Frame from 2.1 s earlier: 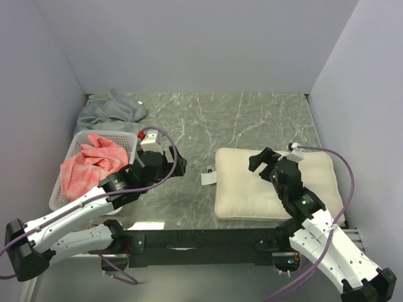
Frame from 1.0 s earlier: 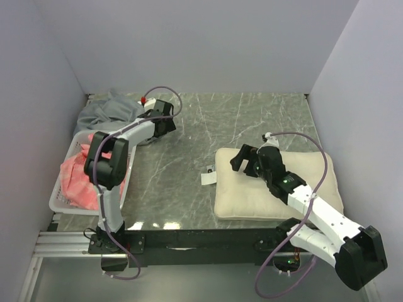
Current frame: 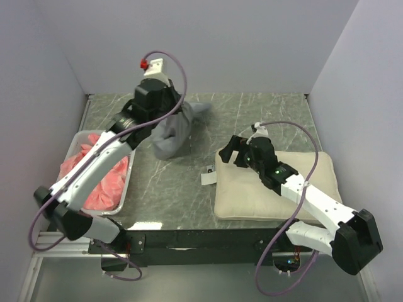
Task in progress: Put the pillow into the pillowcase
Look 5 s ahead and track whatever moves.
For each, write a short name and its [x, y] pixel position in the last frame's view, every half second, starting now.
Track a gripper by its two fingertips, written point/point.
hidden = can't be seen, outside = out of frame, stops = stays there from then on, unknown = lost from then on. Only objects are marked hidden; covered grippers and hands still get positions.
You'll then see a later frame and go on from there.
grey pillowcase: [174, 127] [196, 134] [189, 130] [185, 119] [202, 78] [200, 104] [196, 120] [185, 132] [176, 143] stops
robot's left gripper: [182, 98]/[182, 98] [176, 105]/[176, 105] [171, 95]/[171, 95] [146, 60]/[146, 60] [133, 35]/[133, 35] [80, 34]/[80, 34] [124, 26]/[124, 26] [114, 65]/[123, 56] [139, 85]/[155, 74] [203, 175]/[214, 175] [231, 188]/[233, 189]
robot's right gripper: [220, 152]/[238, 155] [212, 147]/[230, 150] [209, 135]/[227, 136] [198, 111]/[198, 111] [248, 47]/[248, 47] [286, 58]/[286, 58] [261, 44]/[261, 44] [219, 54]/[230, 58] [240, 85]/[259, 91] [227, 171]/[246, 173] [234, 167]/[255, 171]

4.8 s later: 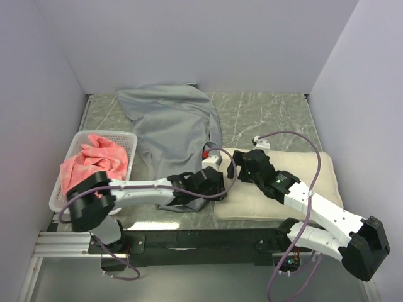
cream pillow: [278, 186] [288, 179] [287, 178] [286, 178] [277, 177] [259, 182] [252, 176] [260, 165] [261, 164] stops
grey pillowcase: [176, 143] [176, 143] [177, 143] [177, 143] [176, 143] [176, 141] [174, 139] [177, 133] [178, 133] stops
robot's left gripper: [219, 192]/[225, 193] [235, 176]/[241, 176] [203, 158]/[217, 159] [193, 167]/[205, 170] [194, 152]/[194, 152] [200, 137]/[200, 137] [198, 143]/[198, 143] [214, 155]/[214, 155] [229, 148]/[231, 149] [227, 149]/[228, 149] [218, 148]/[222, 148]
robot's right gripper: [228, 169]/[248, 172] [243, 161]/[264, 166] [236, 162]/[257, 166] [235, 164]/[254, 166] [247, 162]/[247, 162] [223, 176]/[223, 176] [216, 164]/[216, 164] [227, 146]/[227, 146] [230, 145]/[230, 145] [230, 141]/[244, 149] [229, 159]/[247, 164]

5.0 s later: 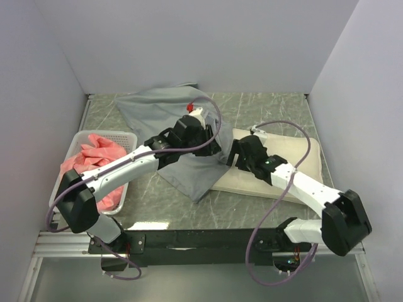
cream pillow: [264, 164] [264, 164] [262, 163] [258, 162] [253, 157] [251, 158] [247, 171] [247, 171] [247, 171] [245, 174] [256, 174]
grey pillowcase: [179, 135] [178, 134] [178, 133] [180, 130] [184, 133] [180, 135] [178, 144] [179, 148] [179, 148] [184, 147] [191, 141]
robot's left gripper: [215, 150]/[221, 150] [206, 171]/[222, 177] [210, 169]/[210, 169] [221, 163]/[221, 163] [222, 172]/[222, 172] [233, 179]/[233, 179] [204, 180]/[221, 183] [204, 118]/[222, 119] [206, 132]/[208, 133] [238, 131]/[238, 131] [253, 134]/[263, 137]
robot's right gripper: [230, 159]/[248, 164] [242, 150]/[260, 157] [238, 162]/[257, 167] [232, 163]/[240, 164] [239, 151]/[239, 151] [239, 154]/[239, 154] [229, 174]/[229, 174] [226, 161]/[241, 166] [219, 166]/[238, 166] [223, 166]/[223, 166] [239, 159]/[239, 159]

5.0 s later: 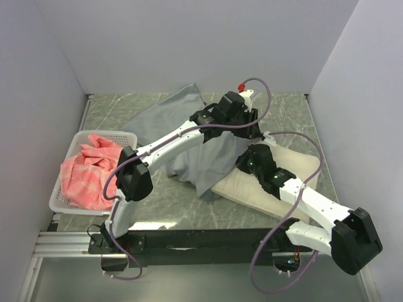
cream pillow: [256, 174] [260, 176] [259, 174] [264, 168] [253, 173] [255, 176] [258, 176] [258, 176] [246, 166] [246, 161] [244, 160]
robot's left gripper: [254, 134]/[261, 136] [203, 154]/[219, 155] [197, 191]/[213, 193] [224, 193]/[224, 193] [219, 182]/[220, 183] [211, 188]/[222, 193] [215, 155]/[231, 161] [221, 159]/[223, 160] [242, 150]/[242, 150] [260, 150]/[263, 151] [200, 162]/[218, 167]
robot's right gripper: [237, 159]/[237, 159] [242, 157]/[242, 157] [241, 152]/[241, 152] [246, 145]/[246, 145] [235, 145]/[236, 146] [247, 138]/[264, 150] [267, 167]/[283, 182] [271, 174]/[287, 191] [263, 178]/[263, 178] [260, 169]/[260, 169] [258, 169]/[258, 169]

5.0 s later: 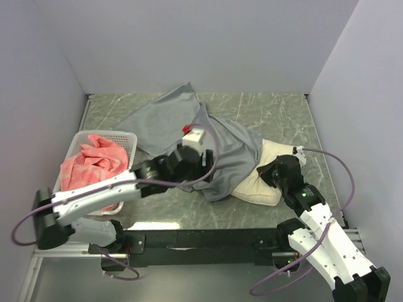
cream pillow: [244, 160] [244, 161] [244, 162] [239, 167] [229, 177] [228, 177] [228, 177] [228, 177] [227, 177] [225, 177] [225, 174]
grey pillowcase: [195, 143] [195, 143] [196, 145] [200, 154] [194, 171] [196, 175] [196, 175] [196, 175] [196, 175] [195, 174] [205, 171]
robot's left gripper: [198, 165]/[215, 169] [195, 202]/[211, 208] [206, 196]/[216, 198] [246, 227]/[246, 227] [232, 206]/[242, 216] [237, 140]/[255, 145] [231, 145]/[247, 154] [237, 140]/[250, 146] [237, 140]/[252, 147] [250, 142]/[250, 142] [286, 153]/[286, 153]
robot's right gripper: [259, 168]/[259, 168] [260, 167]/[260, 167] [261, 168]/[261, 168] [261, 169]/[261, 169] [249, 174]/[262, 182] [272, 164]/[287, 178] [268, 169]/[277, 178] [270, 171]/[270, 171] [269, 171]/[269, 171] [267, 172]/[267, 172] [264, 171]/[264, 171]

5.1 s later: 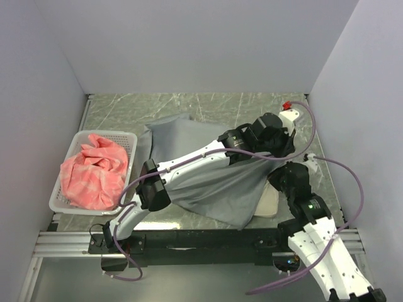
cream pillow: [225, 173] [233, 169] [217, 167] [217, 167] [216, 167] [215, 169] [206, 181] [195, 166] [184, 152] stops
grey pillowcase: [207, 171] [212, 165] [202, 160] [201, 160] [201, 158] [200, 160] [197, 176] [188, 164] [178, 155] [174, 154] [173, 154]
white plastic basket: [94, 172] [94, 172] [94, 172] [94, 172] [94, 172] [94, 172] [94, 172] [92, 172] [86, 170] [82, 170] [81, 170]
pink cloth: [94, 173] [94, 173] [94, 173] [94, 173] [94, 173] [94, 173] [94, 173] [92, 172] [86, 171] [82, 171] [81, 171]
robot's left gripper: [295, 152]/[295, 152] [304, 158]/[304, 158] [283, 156]/[295, 164] [210, 162]/[225, 163] [211, 214]/[230, 224] [230, 222]/[230, 222] [250, 220]/[250, 220] [214, 142]/[214, 142] [205, 130]/[205, 130] [197, 127]/[197, 127] [191, 128]/[191, 128]
robot's right gripper: [269, 171]/[269, 171] [274, 175]/[274, 175] [260, 174]/[260, 174] [257, 174]/[258, 175] [256, 174]/[257, 175] [256, 175]/[257, 176] [254, 176]/[255, 177] [251, 145]/[265, 154] [266, 135]/[274, 144] [251, 133]/[256, 139] [244, 130]/[248, 136]

